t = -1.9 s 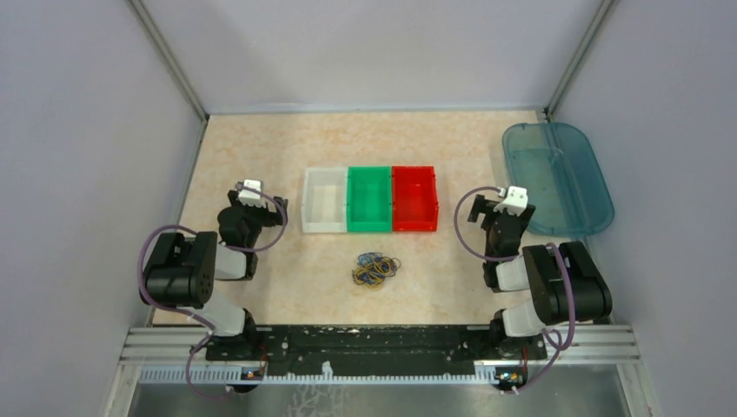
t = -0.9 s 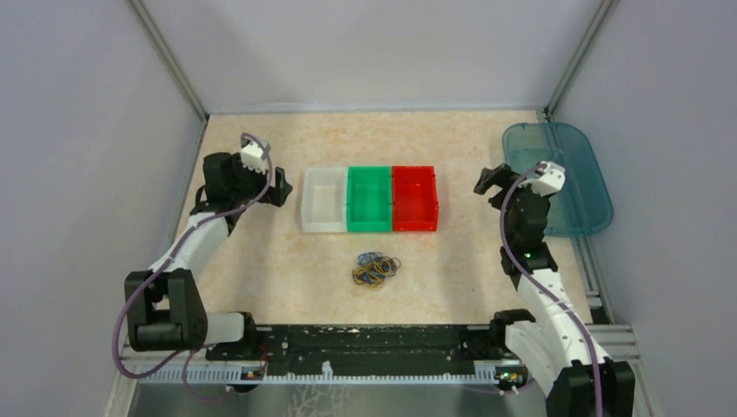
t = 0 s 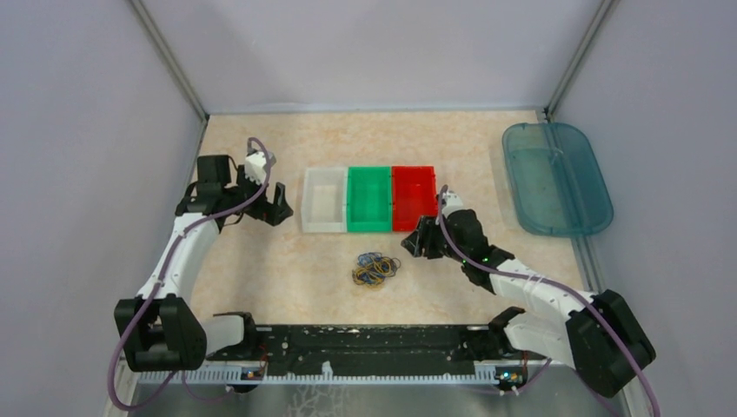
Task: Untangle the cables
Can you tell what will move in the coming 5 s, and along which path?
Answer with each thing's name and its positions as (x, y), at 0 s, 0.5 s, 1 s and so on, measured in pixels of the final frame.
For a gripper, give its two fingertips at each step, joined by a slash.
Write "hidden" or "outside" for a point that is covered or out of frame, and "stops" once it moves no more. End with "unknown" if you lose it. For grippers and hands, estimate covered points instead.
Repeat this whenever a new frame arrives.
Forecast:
robot's left gripper: (268, 199)/(292, 211) (274, 205)/(295, 219) (274, 206)/(296, 220) (275, 207)/(296, 222) (275, 209)/(296, 224) (275, 209)/(296, 224) (277, 209)/(296, 225) (281, 206)/(299, 226) stops
robot's right gripper: (402, 242)/(416, 241) (393, 256)/(400, 256) (393, 258)/(399, 258) (397, 268)/(403, 267) (394, 266)/(399, 265) (391, 254)/(395, 253) (380, 239)/(380, 239) (382, 256)/(399, 249) (389, 261)/(403, 256) (398, 253)/(405, 251) (394, 258)/(403, 255)

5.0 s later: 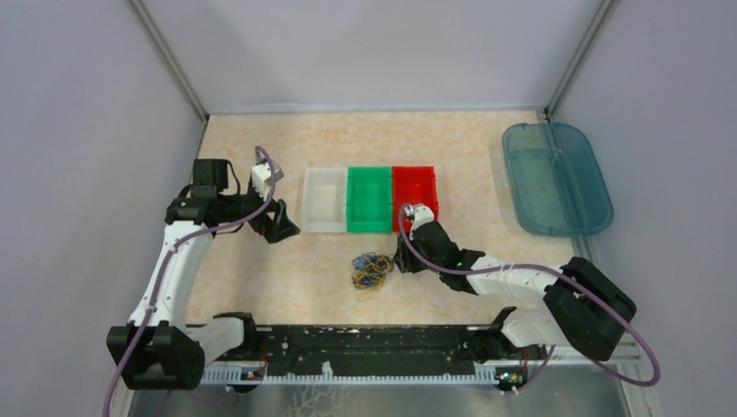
tangled bundle of cables: (372, 271) (370, 271) (356, 250) (338, 243) (327, 248) (321, 253) (314, 255) (315, 256) (319, 257) (324, 264) (330, 270)
thin brown cable: (374, 270) (372, 268) (357, 249) (337, 241) (326, 246) (320, 250) (313, 252) (313, 253) (315, 250) (318, 246) (321, 243)
thin brown cable: (372, 271) (370, 271) (356, 250) (338, 243) (327, 248) (321, 253) (314, 255) (315, 256) (319, 257) (324, 264) (330, 270)
robot's left gripper: (283, 209)/(300, 230) (283, 209)/(300, 230) (287, 211)/(303, 232) (315, 220)/(323, 248) (314, 221)/(319, 240) (315, 224)/(317, 236) (321, 228)/(322, 232) (324, 231)/(324, 231) (325, 223)/(325, 223) (325, 218)/(325, 218) (325, 204)/(325, 204)
robot's right gripper: (394, 258)/(403, 255) (387, 255)/(390, 254) (372, 227)/(372, 227) (331, 214)/(331, 214) (316, 224)/(316, 224) (311, 227)/(311, 227) (304, 225)/(305, 225) (313, 233)/(326, 219) (321, 237)/(338, 219) (303, 226)/(329, 206) (302, 236)/(326, 218)

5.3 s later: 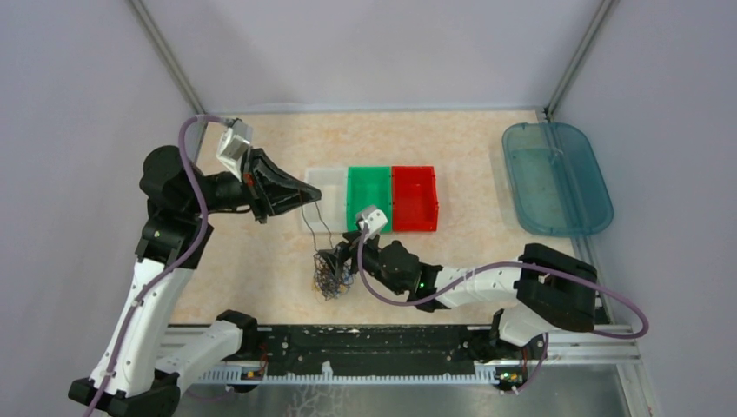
tangled bundle of cables: (333, 274) (330, 277) (326, 278) (324, 278) (331, 279) (347, 285) (366, 288) (375, 291) (382, 294) stops
thin brown cable: (322, 241) (313, 235) (302, 227) (301, 221) (292, 205) (274, 171) (242, 161) (231, 168) (237, 166) (283, 139) (277, 168)
thin brown cable: (333, 274) (330, 277) (326, 278) (324, 278) (331, 279) (347, 283) (366, 285) (375, 288) (382, 291) stops
robot's left gripper: (320, 194)/(320, 194) (312, 170)/(312, 170) (311, 166)/(311, 166) (312, 161)/(312, 161) (295, 133)/(295, 133) (250, 71)/(250, 71) outside outside outside (248, 35)/(248, 35) (273, 58)/(273, 58)
robot's right gripper: (319, 250)/(342, 234) (334, 255)/(357, 243) (343, 247)/(367, 231) (300, 258)/(317, 231) (291, 266)/(302, 252) (324, 275)/(335, 265) (340, 275)/(354, 266) (356, 279)/(372, 270) (346, 261)/(369, 247) (346, 232)/(370, 218) (352, 230)/(377, 217)

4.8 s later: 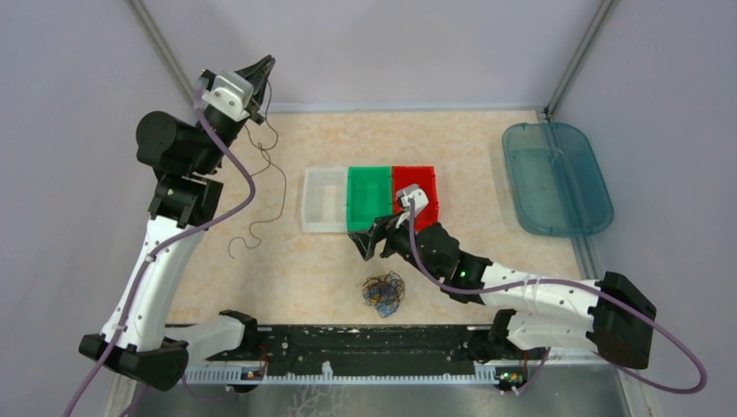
thin brown cable: (264, 175) (306, 152) (302, 147) (307, 140) (314, 152) (316, 184) (313, 194) (311, 191) (312, 190) (322, 194) (321, 195)
robot's left gripper: (272, 57)/(272, 57) (268, 52)/(268, 52) (281, 43)/(281, 43) (278, 26)/(278, 26) (287, 38)/(287, 38) (306, 134)/(306, 134) (300, 133)/(300, 133) (276, 127)/(276, 127) (308, 140)/(308, 140) (317, 148)/(317, 148) (304, 146)/(304, 146)
robot's right gripper: (350, 231)/(375, 218) (359, 231)/(383, 220) (363, 230)/(387, 220) (364, 233)/(388, 223) (367, 237)/(390, 227) (368, 237)/(391, 227) (366, 240)/(387, 232) (338, 203)/(350, 200) (328, 201)/(336, 200) (351, 193)/(358, 193) (361, 196)/(367, 196)

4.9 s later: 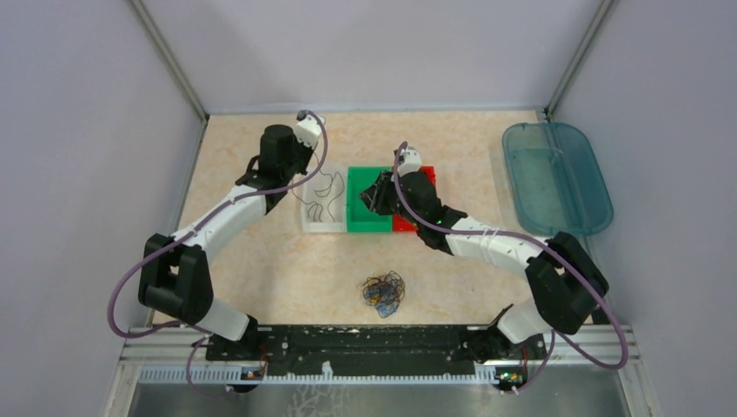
robot's left gripper: (304, 149)/(304, 149) (319, 160)/(319, 160) (320, 175)/(328, 180) (311, 157)/(332, 174) (336, 166)/(352, 182) (332, 168)/(348, 184) (326, 167)/(341, 179) (323, 176)/(338, 188) (318, 150)/(339, 172) (320, 197)/(332, 226) (322, 205)/(330, 234)
robot's right gripper: (360, 194)/(366, 194) (365, 198)/(371, 198) (368, 198)/(373, 198) (369, 200)/(374, 200) (371, 199)/(376, 199) (376, 201)/(379, 201) (378, 204)/(381, 204) (378, 204)/(380, 204) (379, 207)/(395, 207) (390, 264)/(399, 263) (389, 277)/(397, 276)

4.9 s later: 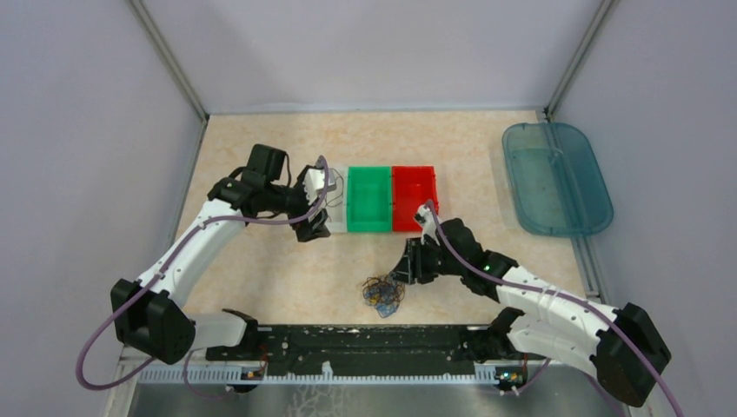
tangled bundle of cables: (383, 293) (375, 269) (367, 254) (365, 275) (363, 283) (349, 266) (337, 252) (336, 257) (337, 267) stops
thin brown cable: (383, 290) (374, 267) (365, 252) (359, 268) (355, 269) (343, 249) (334, 233) (325, 221) (319, 208) (304, 188) (289, 166)
robot's left gripper: (321, 204)/(330, 234) (321, 208)/(328, 238) (336, 214)/(337, 247) (338, 230)/(337, 258) (339, 227)/(339, 227) (342, 197)/(342, 197) (340, 175)/(340, 175) (316, 133)/(316, 133) (298, 106)/(298, 106) (288, 67)/(288, 67) (268, 21)/(268, 21)
robot's right gripper: (389, 277)/(397, 275) (394, 278)/(395, 278) (349, 244)/(349, 244) (336, 244)/(337, 244) (332, 246)/(337, 241) (328, 252)/(334, 246) (325, 252)/(331, 248) (337, 252)/(346, 250) (341, 244)/(353, 229) (319, 248)/(328, 228) (308, 252)/(316, 241)

